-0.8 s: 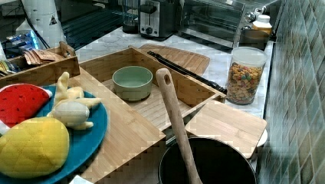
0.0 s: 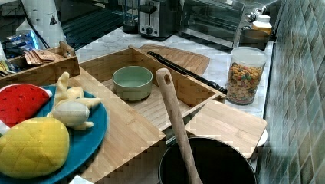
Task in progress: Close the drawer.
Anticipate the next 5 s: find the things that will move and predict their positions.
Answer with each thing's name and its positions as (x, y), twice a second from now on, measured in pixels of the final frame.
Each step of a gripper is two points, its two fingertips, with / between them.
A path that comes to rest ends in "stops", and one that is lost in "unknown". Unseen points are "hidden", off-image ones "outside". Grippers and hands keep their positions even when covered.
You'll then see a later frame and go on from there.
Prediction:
wooden drawer with black handle: (149, 90) (149, 90) (149, 90) (149, 90) (149, 90) (149, 90) (149, 90) (148, 91) (140, 95) (132, 98) (124, 102)
green bowl: (133, 83) (133, 83) (133, 83) (133, 83) (133, 83) (133, 83) (133, 83) (131, 84) (123, 87) (114, 90) (106, 94)
black robot gripper: outside outside outside (187, 52)/(190, 53) (192, 54)/(195, 55) (191, 59)/(194, 60) (185, 66)/(188, 67) (179, 72)/(182, 74) (172, 75)/(175, 76) (166, 78)/(169, 79) (159, 80)/(162, 82)

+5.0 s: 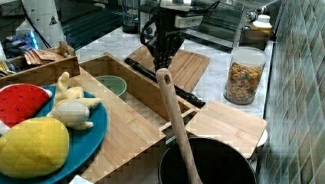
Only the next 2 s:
wooden drawer with black handle: (124, 102) (105, 113) (85, 124) stops
black robot gripper: (159, 80)/(162, 82) (142, 89)/(145, 91) (124, 98)/(127, 100) stops

